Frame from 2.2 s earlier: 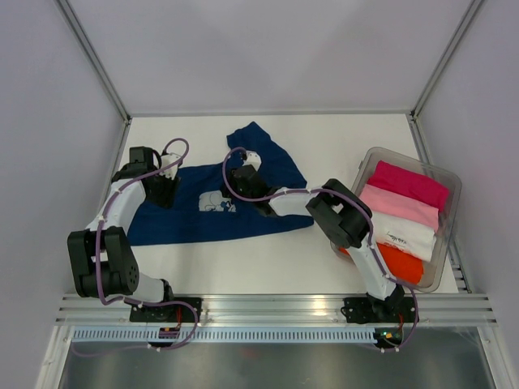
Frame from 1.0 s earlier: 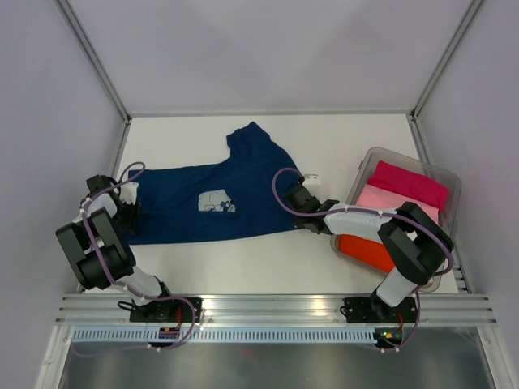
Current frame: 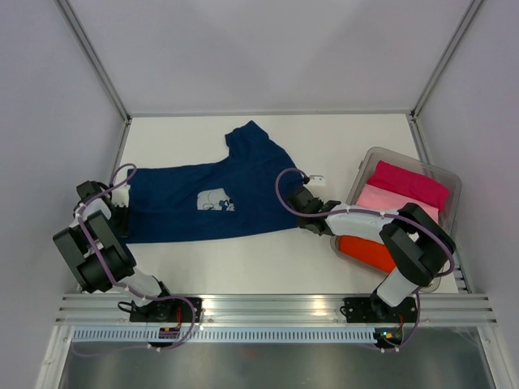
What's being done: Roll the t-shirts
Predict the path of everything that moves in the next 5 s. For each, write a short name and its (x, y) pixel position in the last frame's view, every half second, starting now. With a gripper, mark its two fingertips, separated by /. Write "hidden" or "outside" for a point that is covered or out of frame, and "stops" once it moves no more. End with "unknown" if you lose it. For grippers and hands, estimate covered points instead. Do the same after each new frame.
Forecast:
navy blue t-shirt: (225, 197) (225, 203) (227, 218) (229, 223) (229, 224) (229, 224) (229, 223) (229, 223) (229, 225) (226, 232) (226, 235)
robot's left gripper: (121, 236)/(127, 236) (122, 240)/(122, 240) (119, 254)/(119, 254) (105, 242)/(122, 246) (123, 199)/(141, 202) (122, 192)/(139, 192) (130, 189)/(139, 189) (139, 189)/(139, 189) (134, 192)/(134, 192) (129, 206)/(129, 206) (127, 209)/(127, 209)
robot's right gripper: (305, 219)/(306, 219) (309, 225)/(309, 225) (314, 249)/(314, 249) (299, 244)/(314, 241) (269, 165)/(285, 162) (267, 156)/(279, 155) (268, 159)/(274, 159) (270, 163)/(270, 163) (281, 164)/(281, 164) (298, 192)/(298, 192) (301, 216)/(301, 216)

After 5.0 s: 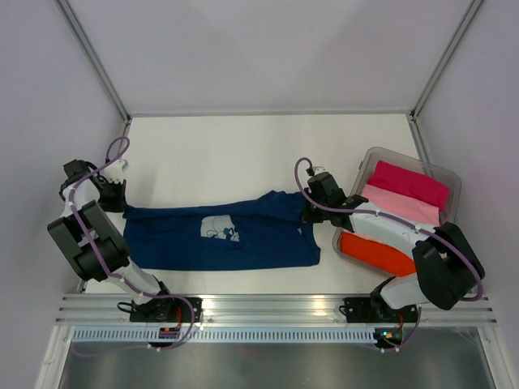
robot's left gripper: (127, 209)/(127, 209) (126, 211)/(126, 211) (128, 217)/(128, 217) (119, 219)/(126, 220) (117, 219)/(128, 220) stops
robot's right gripper: (301, 216)/(301, 216) (305, 215)/(305, 215) (306, 231)/(306, 231) (302, 234)/(312, 233) (276, 200)/(290, 197) (268, 205)/(281, 200) (273, 202)/(274, 202) (274, 204)/(274, 204) (267, 214)/(267, 214) (262, 240)/(262, 240) (255, 253)/(261, 252)

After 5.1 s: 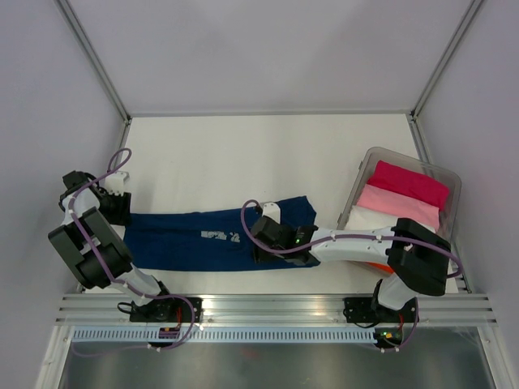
robot's left gripper: (119, 221)/(131, 222) (136, 212)/(147, 216) (162, 209)/(172, 215) (162, 210)/(172, 216) (163, 212)/(172, 218) (163, 212)/(172, 218) (160, 213)/(170, 218) (159, 214)/(169, 220) (158, 214)/(168, 220) (158, 214)/(168, 220) (150, 215)/(161, 219)
robot's right gripper: (252, 254)/(263, 252) (275, 209)/(292, 205) (278, 217)/(290, 212) (290, 229)/(290, 229) (296, 245)/(296, 245) (300, 250)/(307, 249) (267, 250)/(276, 245) (262, 260)/(263, 259) (258, 260)/(258, 260) (252, 263)/(257, 260) (256, 236)/(261, 234)

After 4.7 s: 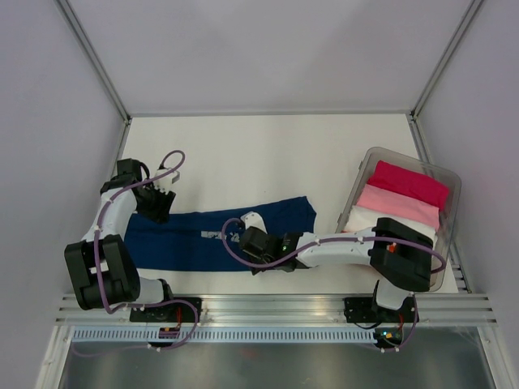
robot's left gripper: (158, 214)/(168, 220) (141, 217)/(152, 220) (133, 223)/(145, 225) (121, 214)/(134, 217) (123, 224)/(133, 225) (124, 220)/(129, 220) (126, 220)/(131, 220) (129, 220)/(129, 220) (126, 217)/(126, 217) (129, 236)/(129, 236) (129, 239)/(129, 239)
robot's right gripper: (250, 265)/(261, 258) (280, 210)/(280, 210) (300, 206)/(300, 206) (297, 195)/(297, 195) (299, 196)/(299, 196) (300, 196)/(300, 196) (301, 197)/(301, 197) (301, 197)/(301, 197) (301, 197)/(301, 197) (241, 207)/(247, 203) (230, 225)/(235, 219)

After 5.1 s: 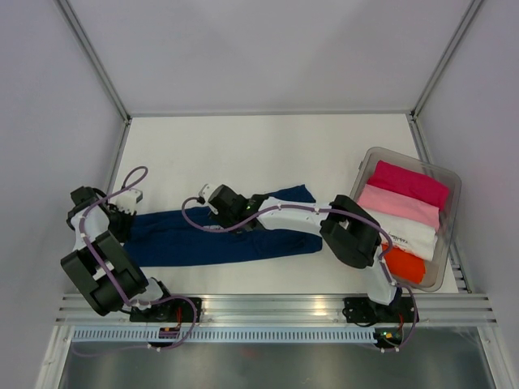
navy blue t-shirt: (228, 230) (228, 230) (228, 231) (228, 231) (228, 232) (228, 232) (227, 230) (225, 223) stops
robot's left gripper: (129, 238)/(129, 238) (128, 237)/(128, 237) (126, 232)/(126, 232) (123, 233)/(123, 233) (125, 242)/(125, 242) (115, 233)/(128, 239) (121, 225)/(132, 227) (126, 221)/(134, 222) (123, 217)/(133, 218) (119, 217)/(132, 219) (125, 231)/(137, 234)
robot's right gripper: (230, 225)/(234, 218) (235, 222)/(237, 219) (239, 219)/(239, 219) (241, 222)/(241, 222) (239, 226)/(240, 224) (231, 229)/(236, 220) (229, 211)/(229, 211) (228, 202)/(228, 202) (236, 190)/(237, 189) (285, 207)/(290, 206) (296, 229)/(305, 228)

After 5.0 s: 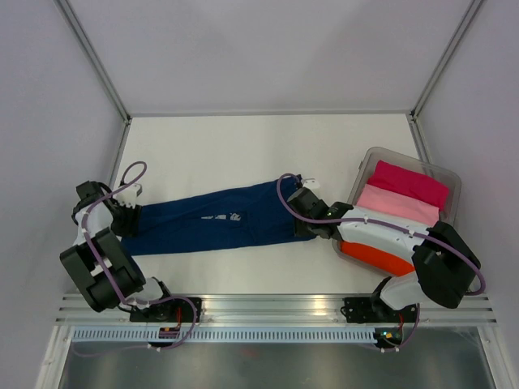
navy blue t-shirt: (225, 220) (225, 220) (225, 220) (225, 220) (225, 220) (225, 220) (225, 220) (225, 220) (224, 217) (225, 205) (224, 202)
robot's left gripper: (125, 231)/(137, 234) (124, 227)/(135, 230) (123, 231)/(134, 232) (121, 224)/(131, 225) (129, 231)/(133, 232) (128, 234)/(134, 234) (131, 234)/(131, 234) (125, 225)/(125, 225) (122, 205)/(122, 205) (117, 187)/(117, 187) (120, 182)/(120, 182)
robot's right gripper: (296, 229)/(305, 228) (293, 226)/(303, 226) (294, 231)/(301, 232) (292, 230)/(298, 231) (294, 231)/(297, 231) (296, 231)/(296, 231) (297, 230)/(297, 230) (295, 220)/(295, 220) (286, 181)/(286, 181) (284, 132)/(284, 132) (289, 149)/(289, 149)

